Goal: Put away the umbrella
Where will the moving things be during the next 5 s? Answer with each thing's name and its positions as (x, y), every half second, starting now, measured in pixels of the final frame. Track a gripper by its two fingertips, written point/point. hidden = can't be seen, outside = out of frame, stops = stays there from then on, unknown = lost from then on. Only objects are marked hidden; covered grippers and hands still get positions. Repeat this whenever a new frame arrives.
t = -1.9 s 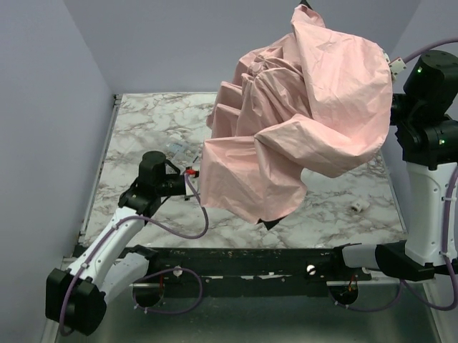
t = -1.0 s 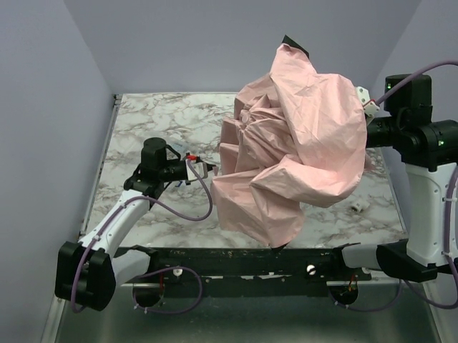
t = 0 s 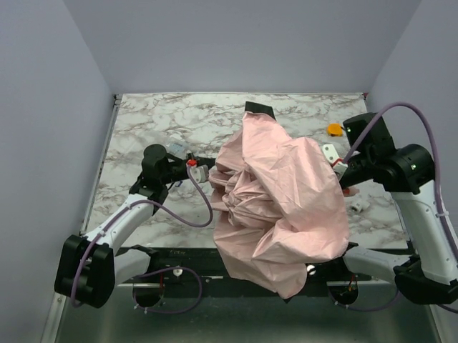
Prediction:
pink folding umbrella: (281, 204) (268, 212) (256, 212) (248, 191) (249, 180) (251, 177) stops
robot's left gripper: (221, 160)/(221, 160) (223, 148)/(223, 148) (227, 134)/(227, 134) (233, 113)/(233, 113) (243, 107)/(243, 107) (245, 101)/(245, 101) (244, 103)/(244, 106) (230, 75)/(236, 93) (218, 94)/(227, 124) (243, 165)/(239, 191) (242, 179)/(239, 191)
robot's right gripper: (288, 201)/(287, 198) (278, 220)/(276, 218) (275, 226)/(273, 224) (265, 201)/(264, 199) (265, 191)/(265, 190) (269, 189)/(268, 188) (269, 193)/(269, 192) (269, 193)/(269, 192) (269, 194)/(269, 193) (270, 194)/(269, 193) (275, 189)/(273, 184)

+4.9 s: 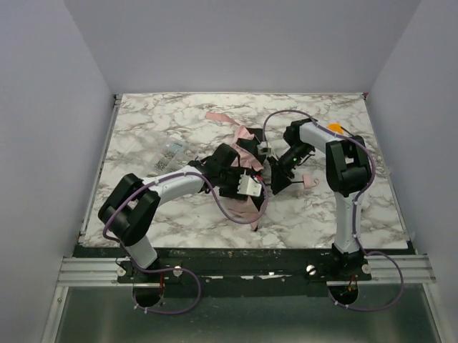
robot's left gripper: (242, 179)/(239, 192) (242, 177)/(239, 193) (239, 148)/(244, 172) (217, 179)/(227, 188) (228, 214)/(234, 214) (241, 211)/(242, 211) (241, 193)/(241, 193) (242, 190)/(243, 190) (230, 195)/(237, 196) (242, 221)/(248, 222) (272, 216)/(275, 217)
robot's right gripper: (273, 192)/(271, 188) (280, 176)/(277, 165) (267, 182)/(264, 172) (252, 196)/(252, 193) (249, 184)/(245, 161) (244, 183)/(244, 160) (244, 186)/(244, 175) (245, 186)/(246, 177) (245, 188)/(245, 180) stops

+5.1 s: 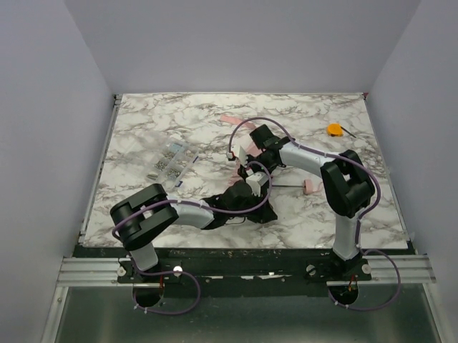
pink folding umbrella: (255, 177) (255, 182) (256, 185) (257, 186) (258, 184) (258, 182) (258, 179) (260, 184) stops
robot's left gripper: (273, 215)/(278, 217) (258, 213)/(265, 223) (223, 196)/(238, 207) (216, 165)/(232, 166) (232, 146)/(242, 145) (242, 166)/(248, 166) (243, 181)/(245, 182) (243, 180)/(246, 180) (243, 177)/(248, 176) stops
robot's right gripper: (245, 188)/(246, 180) (245, 191)/(245, 183) (247, 195)/(246, 186) (249, 193)/(245, 174) (253, 224)/(248, 215) (256, 223)/(256, 222) (254, 199)/(253, 198) (257, 215)/(252, 200) (259, 215)/(253, 189) (262, 215)/(257, 190) (252, 199)/(251, 184)

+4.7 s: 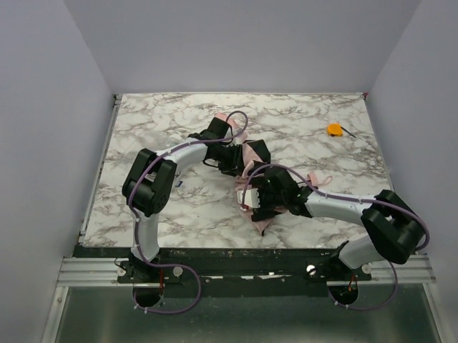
robot's left gripper: (242, 176)/(247, 175) (241, 180)/(246, 179) (233, 163)/(250, 165) (231, 173)/(244, 172) (243, 185)/(243, 185) (247, 186)/(248, 186) (245, 185)/(245, 184) (249, 187)/(249, 187) (251, 195)/(252, 195) (242, 189)/(245, 189) (204, 174)/(220, 180)
robot's right gripper: (255, 208)/(253, 184) (251, 192)/(251, 185) (254, 199)/(251, 193) (257, 206)/(254, 200) (261, 210)/(258, 204) (264, 213)/(257, 197) (264, 211)/(256, 188) (259, 204)/(252, 181) (257, 201)/(252, 182) (256, 200)/(253, 191) (254, 200)/(251, 191)

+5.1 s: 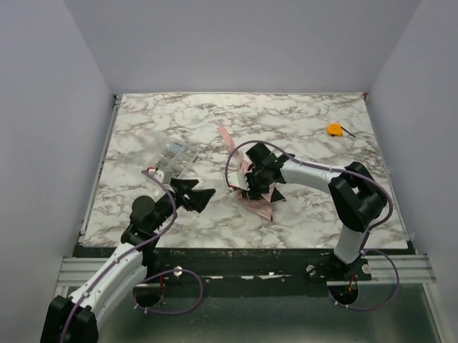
pink folding umbrella: (259, 184) (259, 185) (260, 185) (262, 186) (265, 187) (270, 190) (273, 190) (274, 187) (272, 183) stops
robot's left gripper: (199, 180)/(215, 188) (229, 203)/(238, 226) (239, 196)/(247, 219) (245, 186)/(253, 207) (245, 182)/(252, 202) (254, 196)/(256, 202) (255, 198)/(257, 204) (256, 193)/(259, 199) (255, 193)/(258, 197) (250, 182)/(256, 192) (245, 181)/(254, 206)
robot's right gripper: (253, 200)/(251, 191) (253, 198)/(252, 191) (254, 199)/(252, 191) (257, 200)/(254, 193) (258, 203)/(255, 195) (265, 209)/(259, 193) (274, 195)/(270, 173) (276, 205)/(270, 179) (274, 198)/(271, 184) (270, 191)/(269, 187) (271, 193)/(270, 190)

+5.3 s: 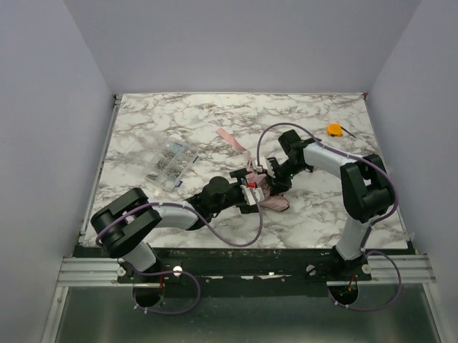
pink folding umbrella: (270, 184) (270, 182) (273, 178) (272, 175) (269, 175) (271, 178) (274, 180) (279, 187) (285, 188) (287, 184) (283, 181)
robot's left gripper: (253, 173)/(261, 197) (257, 190)/(258, 193) (253, 183)/(255, 186) (255, 184)/(256, 186) (250, 183)/(256, 189) (227, 185)/(239, 196) (245, 189)/(255, 213) (258, 182)/(263, 204) (272, 197)/(272, 199) (272, 191)/(273, 193) (272, 192)/(272, 193)
robot's right gripper: (271, 194)/(270, 191) (271, 196)/(269, 189) (273, 190)/(268, 164) (269, 194)/(265, 170) (265, 186)/(263, 179) (266, 192)/(264, 185) (265, 194)/(264, 187) (268, 205)/(266, 199) (278, 199)/(277, 188) (301, 186)/(299, 161) (285, 202)/(281, 178)

